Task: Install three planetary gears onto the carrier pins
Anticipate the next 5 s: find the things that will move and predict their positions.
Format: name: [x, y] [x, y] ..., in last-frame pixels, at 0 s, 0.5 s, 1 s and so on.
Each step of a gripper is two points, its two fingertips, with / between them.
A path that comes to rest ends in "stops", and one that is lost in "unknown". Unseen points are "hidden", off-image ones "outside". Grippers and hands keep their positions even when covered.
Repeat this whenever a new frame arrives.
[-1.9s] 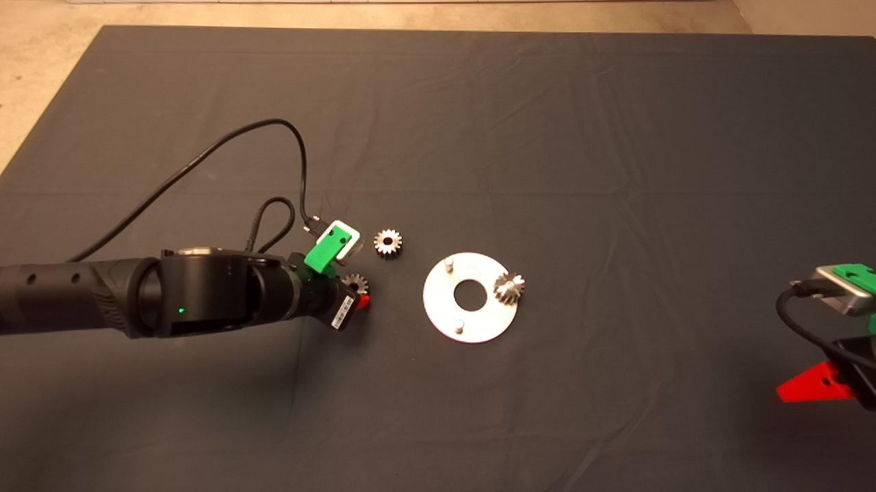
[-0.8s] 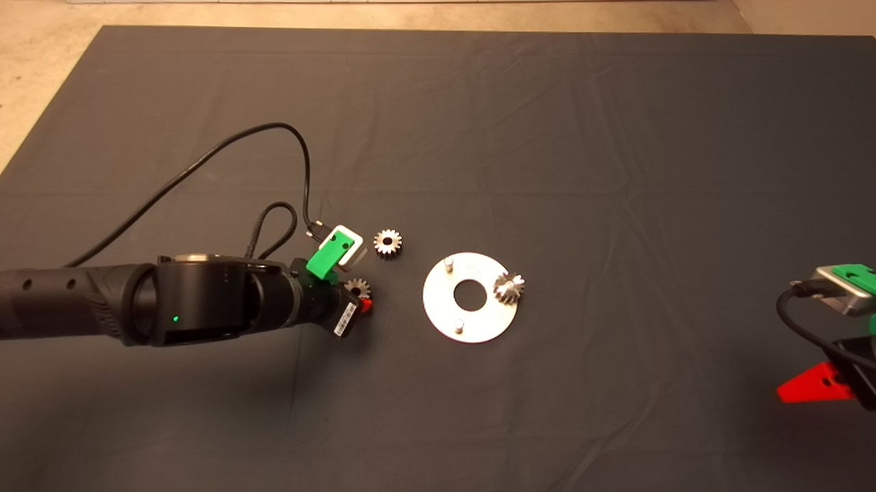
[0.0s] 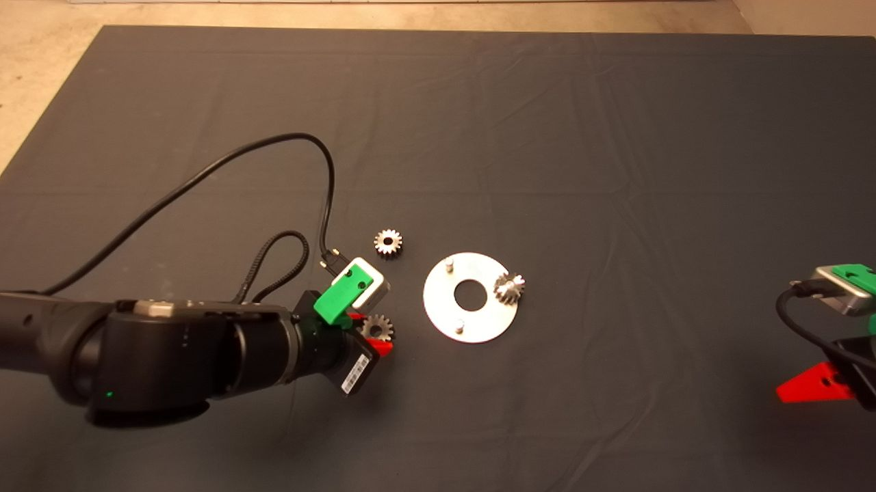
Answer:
small silver gear: [378, 329] [437, 347] [454, 337] [453, 327] [464, 322] stops
robot's left gripper: [367, 327]/[380, 339] [422, 342]/[435, 356] [450, 339]/[463, 353] [442, 321]/[454, 335] [456, 320]/[468, 334] [459, 318]/[471, 332] [459, 314]/[470, 327] [459, 316]/[471, 329] [460, 321]/[472, 334] [460, 319]/[471, 332] [454, 315]/[465, 328]

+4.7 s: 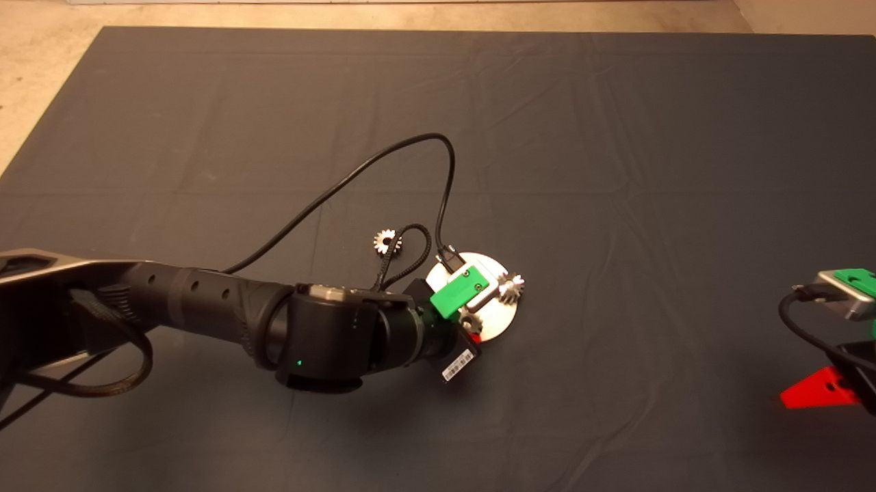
robot's left gripper: [460, 318]/[471, 332] [447, 312]/[458, 325] [445, 313]/[456, 326] [448, 314]/[459, 327] [448, 314]/[459, 327] [447, 313]/[460, 329] [446, 313]/[461, 329] [447, 313]/[463, 332] [433, 310]/[449, 328] [375, 273]/[396, 294] [360, 250]/[383, 269]

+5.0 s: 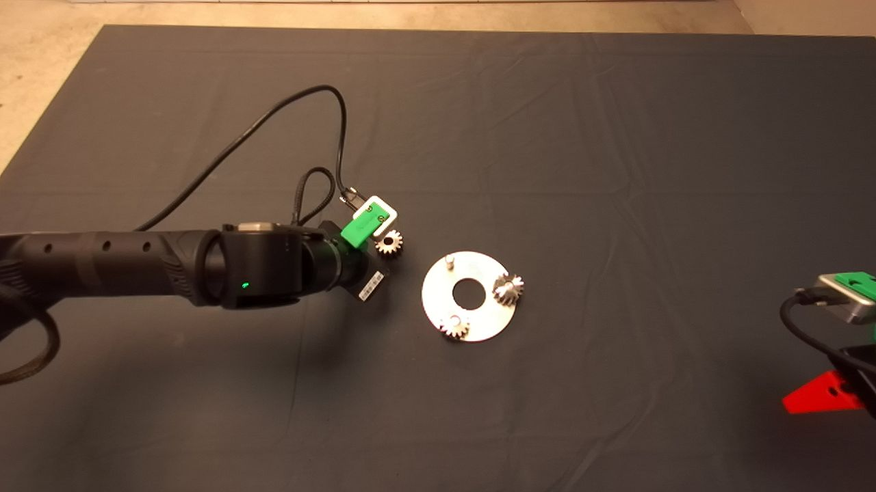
robot's left gripper: [360, 250]/[383, 269] [360, 231]/[385, 251] [370, 239]/[394, 259] [374, 235]/[398, 255] [376, 231]/[399, 249] [379, 232]/[400, 248] [375, 233]/[396, 248] stops

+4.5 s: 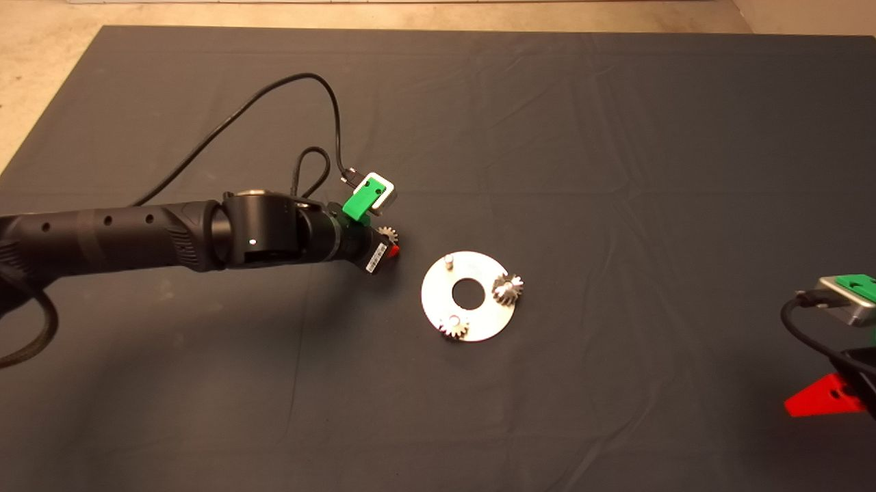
small silver gear: [385, 238] [383, 238] [382, 239] [385, 251] [407, 271] [417, 265] [431, 261] [439, 258] [440, 255] [445, 253] [452, 252]
robot's left gripper: [371, 233]/[391, 247] [373, 235]/[389, 246] [373, 237]/[387, 247] [374, 250]/[386, 259] [398, 270]/[408, 280] [421, 273]/[431, 283] [421, 260]/[431, 269] [438, 256]/[448, 265] stops

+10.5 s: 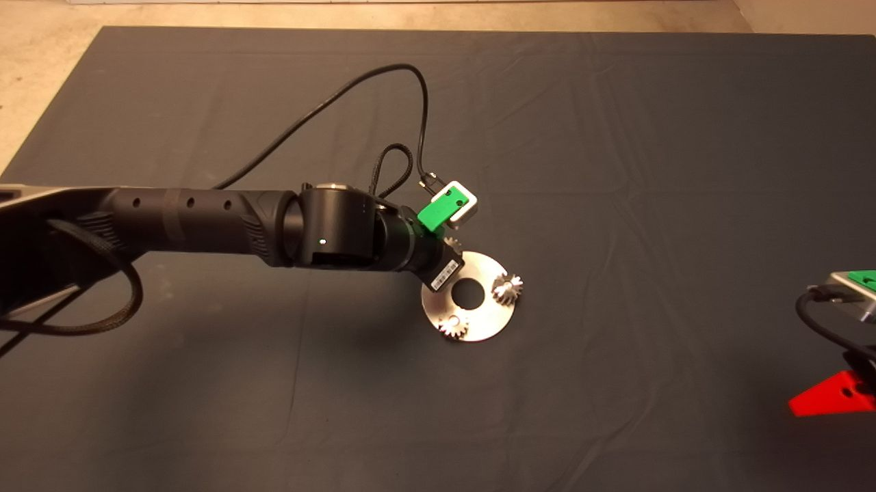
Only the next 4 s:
robot's left gripper: [441, 248]/[450, 257] [442, 248]/[451, 257] [442, 249]/[451, 258] [439, 258]/[448, 266] [439, 258]/[448, 266] [437, 256]/[450, 268] [435, 254]/[452, 270] [431, 256]/[456, 278] [334, 263]/[362, 280]
robot's right gripper: [802, 408]/[858, 404] [801, 408]/[857, 405] [802, 408]/[858, 405] [802, 407]/[858, 405] [802, 407]/[858, 405] [802, 407]/[858, 405] [806, 408]/[863, 407] [808, 409]/[865, 407] [783, 393]/[837, 387]

